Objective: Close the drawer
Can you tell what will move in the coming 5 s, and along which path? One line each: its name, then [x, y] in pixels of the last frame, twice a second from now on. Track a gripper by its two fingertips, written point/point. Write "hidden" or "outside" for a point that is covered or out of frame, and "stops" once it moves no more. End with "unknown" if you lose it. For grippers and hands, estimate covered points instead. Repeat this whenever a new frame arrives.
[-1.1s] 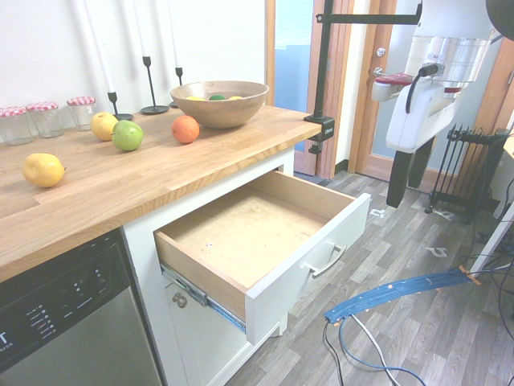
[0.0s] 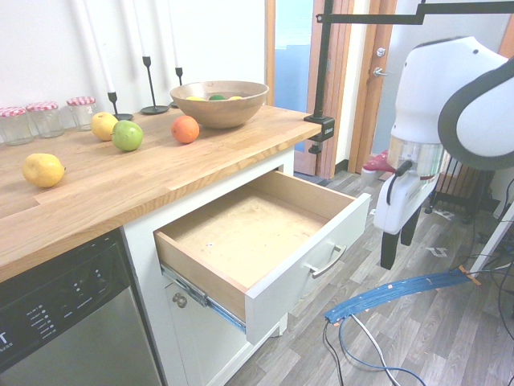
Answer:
white wooden drawer with metal handle: [263, 248] [263, 248] [263, 248] [263, 248] [263, 248] [261, 246] [253, 241] [242, 233] [231, 225] [223, 219] [220, 216]
robot gripper: [386, 268]/[406, 244] [388, 310]/[406, 282] [361, 313]/[379, 289] [357, 307]/[372, 290] [354, 301]/[363, 292] [342, 289]/[346, 286] [316, 271]/[320, 269] [291, 255]/[295, 253] [266, 239]/[270, 236] [246, 229]/[250, 226] [233, 227]/[237, 224]

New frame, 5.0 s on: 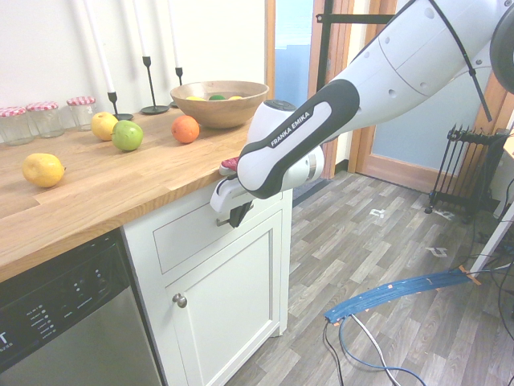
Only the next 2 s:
robot gripper: [233, 227]/[237, 224] [233, 227]/[237, 224] [276, 231]/[280, 230] [345, 216]/[349, 215] [392, 207]/[396, 205]

